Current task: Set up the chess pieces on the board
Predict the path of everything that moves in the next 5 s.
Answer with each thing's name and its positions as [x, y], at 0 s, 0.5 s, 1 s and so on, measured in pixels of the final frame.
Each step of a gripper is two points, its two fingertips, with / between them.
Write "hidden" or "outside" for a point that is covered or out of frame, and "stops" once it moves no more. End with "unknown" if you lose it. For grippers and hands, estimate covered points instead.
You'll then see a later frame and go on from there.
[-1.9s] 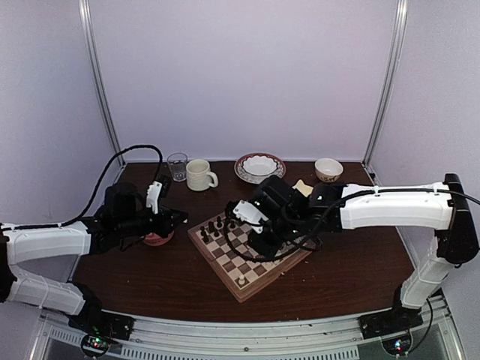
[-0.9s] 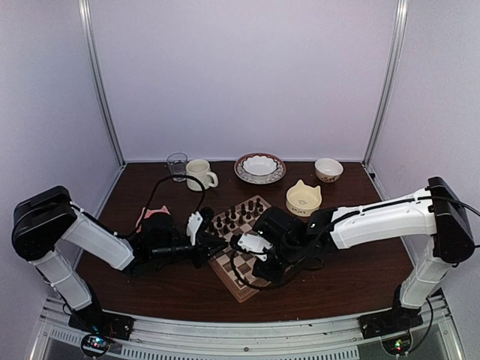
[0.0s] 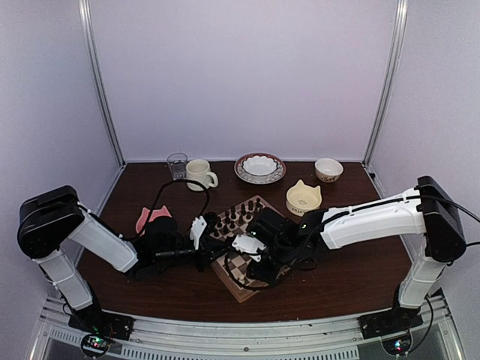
robot's left gripper: [228, 246]/[230, 248] [233, 248]/[234, 250] [235, 252]/[237, 255] [234, 248]/[238, 254] [215, 221]/[221, 227] [145, 209]/[158, 208] [132, 213]/[147, 211] stops
robot's right gripper: [248, 276]/[252, 269] [251, 270]/[257, 257] [252, 265]/[259, 251] [252, 265]/[259, 251] [249, 258]/[257, 245] [224, 246]/[232, 236] [228, 254]/[234, 247] [231, 256]/[235, 250] [232, 254]/[234, 251] [239, 254]/[241, 251] [250, 252]/[252, 249]

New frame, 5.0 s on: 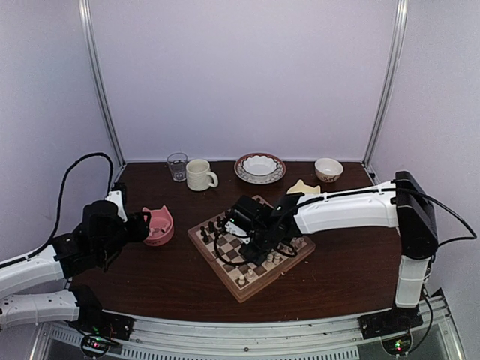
robot's left gripper: [134, 216]/[149, 214] [135, 216]/[151, 215] [138, 218]/[153, 217] [138, 218]/[153, 217] [138, 219]/[154, 218] [147, 214]/[161, 214] [150, 219]/[160, 219] [150, 226]/[158, 227] [152, 226]/[160, 227] [150, 218]/[159, 219] [147, 229]/[155, 229]
robot's right gripper: [251, 252]/[253, 249] [255, 253]/[257, 250] [259, 255]/[261, 252] [259, 255]/[262, 251] [257, 252]/[263, 243] [258, 236]/[265, 228] [255, 230]/[263, 223] [254, 231]/[261, 224] [254, 234]/[261, 226] stops

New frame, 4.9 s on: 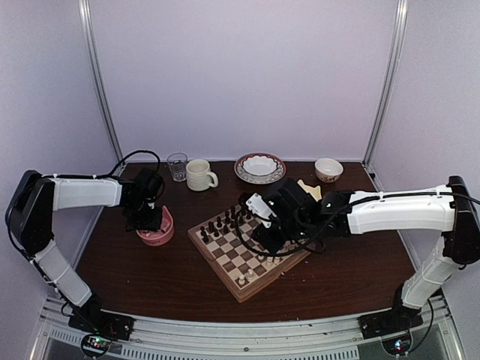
white chess pawn: [151, 231] hidden hidden hidden [174, 227] [192, 242] [214, 252] [218, 248] [223, 259] stops
robot's left gripper: [147, 226]/[155, 227] [148, 233]/[154, 234] [152, 229]/[154, 229] [150, 222]/[152, 222] [158, 228]/[160, 228] [194, 252]/[196, 253] [214, 252]/[216, 253] [215, 260]/[217, 261] [220, 260]/[227, 263] [218, 250]/[226, 254] [182, 235]/[190, 239]
robot's right gripper: [253, 237]/[260, 229] [253, 237]/[260, 230] [253, 237]/[260, 230] [253, 237]/[260, 230] [249, 239]/[256, 231] [249, 239]/[256, 231] [250, 241]/[257, 234] [251, 236]/[258, 228] [251, 235]/[257, 227] [249, 238]/[255, 230] [232, 255]/[237, 239]

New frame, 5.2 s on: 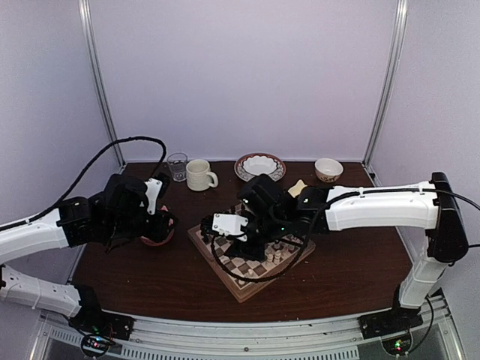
robot's left gripper: [166, 217]/[177, 221] [135, 209]/[149, 211] [132, 210]/[146, 212] [133, 210]/[147, 212] [134, 211]/[148, 213] [136, 212]/[150, 214] [154, 216]/[167, 220] [178, 224]/[189, 229] stops
robot's right gripper: [226, 256]/[228, 240] [222, 266]/[220, 254] [224, 264]/[221, 254] [225, 264]/[223, 256] [226, 262]/[225, 259] [225, 259]/[224, 256] [227, 243]/[227, 240] [214, 251]/[216, 248] [215, 249]/[216, 246] [220, 250]/[221, 247] [222, 253]/[223, 247]

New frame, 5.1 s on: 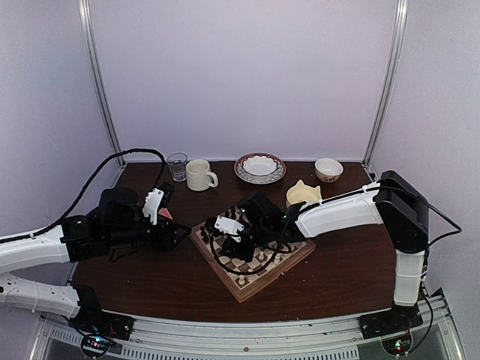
robot's left gripper: [179, 225]/[190, 230] [179, 224]/[190, 230] [180, 225]/[191, 230] [179, 225]/[190, 231] [178, 226]/[189, 231] [178, 226]/[189, 231] [178, 226]/[189, 231] [171, 222]/[183, 227] [142, 220]/[153, 221] [151, 218]/[164, 217] [155, 228]/[166, 226]
robot's right gripper: [222, 253]/[224, 247] [224, 253]/[225, 250] [229, 253]/[230, 250] [240, 258]/[241, 255] [247, 260]/[248, 257] [250, 260]/[250, 257] [249, 262]/[251, 255] [251, 238]/[254, 229] [255, 232]/[260, 223] stops

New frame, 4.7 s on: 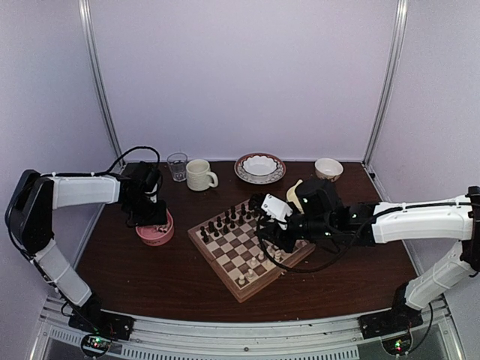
robot's left gripper: [154, 223]/[166, 221] [154, 228]/[164, 225] [153, 224]/[159, 223] [150, 221]/[158, 219] [144, 223]/[154, 222] [142, 231]/[151, 230] [143, 229]/[149, 229] [147, 221]/[150, 221] [166, 232]/[168, 231] [207, 240]/[209, 241] [220, 239]/[221, 240]
robot's right gripper: [255, 233]/[260, 224] [256, 234]/[260, 224] [255, 235]/[260, 225] [255, 235]/[260, 225] [255, 235]/[260, 225] [255, 236]/[259, 225] [255, 237]/[260, 226] [256, 235]/[261, 225] [253, 237]/[257, 225] [255, 265]/[262, 227] [243, 265]/[245, 224]

